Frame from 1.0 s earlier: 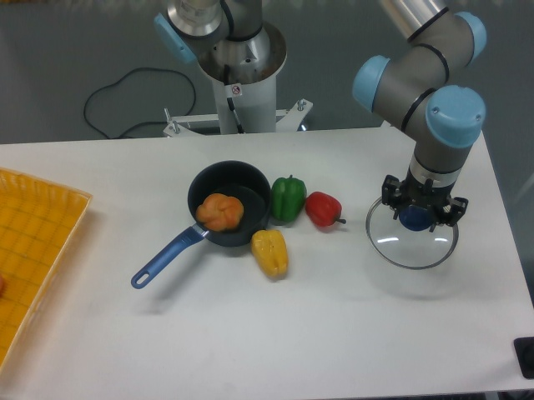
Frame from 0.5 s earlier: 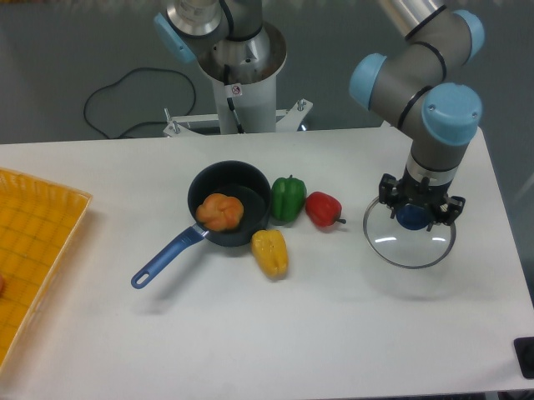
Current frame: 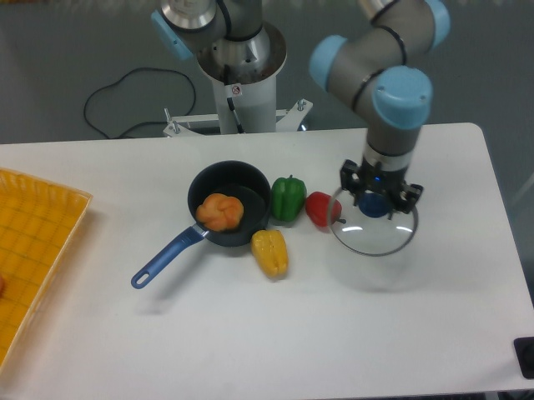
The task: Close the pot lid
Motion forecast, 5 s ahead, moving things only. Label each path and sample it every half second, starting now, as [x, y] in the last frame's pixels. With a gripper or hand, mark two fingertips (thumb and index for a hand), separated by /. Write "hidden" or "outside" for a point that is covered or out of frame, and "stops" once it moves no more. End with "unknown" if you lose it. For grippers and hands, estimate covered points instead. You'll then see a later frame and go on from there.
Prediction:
glass lid with blue knob: [373, 219] [325, 207] [274, 202] [241, 194] [227, 184] [226, 185] [229, 188] [229, 191] stops
black robot gripper: [356, 204]/[391, 216] [306, 190]/[340, 203] [254, 182]/[286, 197] [222, 174]/[253, 189] [208, 168]/[237, 182] [207, 168]/[236, 183] [209, 172]/[239, 187] [210, 174]/[239, 189] stops

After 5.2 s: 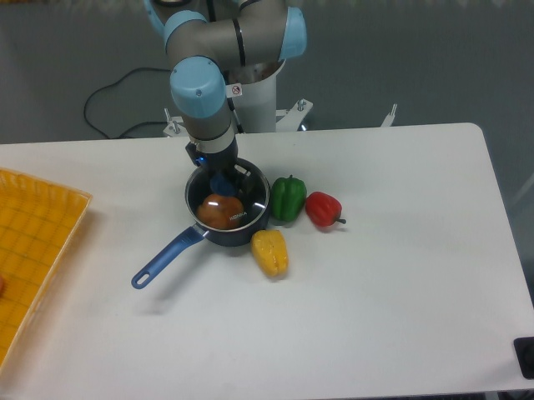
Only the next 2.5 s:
glass lid with blue knob: [227, 194] [227, 194] [227, 194] [227, 194] [225, 197] [216, 207]
dark saucepan with blue handle: [217, 213] [217, 213] [217, 213] [217, 213] [215, 216] [208, 226]
orange bread roll: [220, 212] [220, 212] [220, 212] [220, 212] [218, 214] [210, 224]
black robot gripper: [209, 177]/[238, 193] [204, 175]/[243, 195] [216, 167]/[256, 187] [227, 159]/[269, 180] [257, 160]/[301, 180] [353, 187]/[401, 206]
human hand: outside outside outside outside [163, 324]/[159, 317] [159, 307]/[151, 288]

